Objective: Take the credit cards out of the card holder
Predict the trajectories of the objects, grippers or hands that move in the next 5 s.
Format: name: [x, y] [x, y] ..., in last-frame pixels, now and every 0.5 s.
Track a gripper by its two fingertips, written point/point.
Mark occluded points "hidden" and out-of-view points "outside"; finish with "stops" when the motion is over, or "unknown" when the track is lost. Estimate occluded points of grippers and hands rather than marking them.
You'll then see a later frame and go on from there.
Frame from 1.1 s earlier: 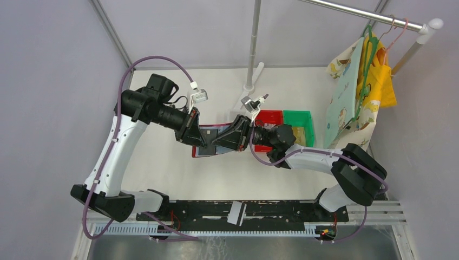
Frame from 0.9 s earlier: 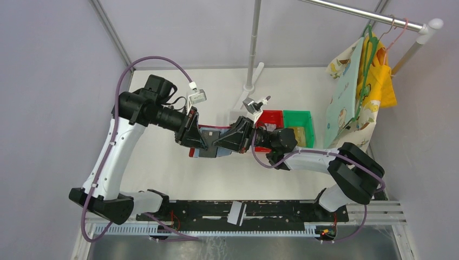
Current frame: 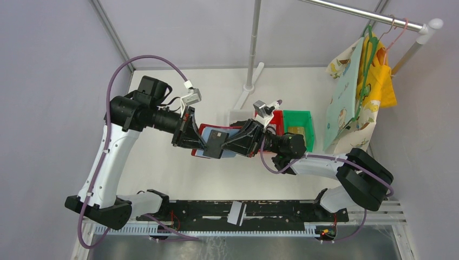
red card holder with blue sleeves: [216, 141] [216, 139] [214, 133] [214, 156] [211, 159] [208, 161] [204, 158] [193, 142] [191, 138] stops
black credit card: [215, 144] [228, 142] [252, 135] [254, 127] [250, 127] [245, 127] [240, 132] stops
robot's left gripper: [208, 147]/[208, 147] [209, 145]/[209, 146] [204, 138]/[204, 139] [198, 147]/[198, 149] [196, 148]/[196, 150] [195, 151]/[195, 152] [191, 152]/[191, 153] [186, 130]/[186, 136] [195, 137]/[197, 147] [174, 120]/[189, 131] [160, 127]/[176, 128]
robot's right gripper: [220, 146]/[220, 145] [226, 146]/[226, 146] [257, 136]/[257, 136] [258, 128]/[258, 128] [245, 122]/[245, 122] [240, 125]/[244, 124] [246, 116]/[261, 111] [273, 128]/[291, 124] [287, 131]/[307, 131] [310, 136]/[332, 141] [325, 135]/[345, 145]

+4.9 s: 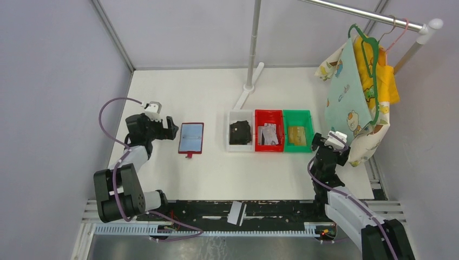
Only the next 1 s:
robot's right gripper: [323, 138]/[344, 147] [323, 131]/[344, 139] [315, 126]/[336, 130]

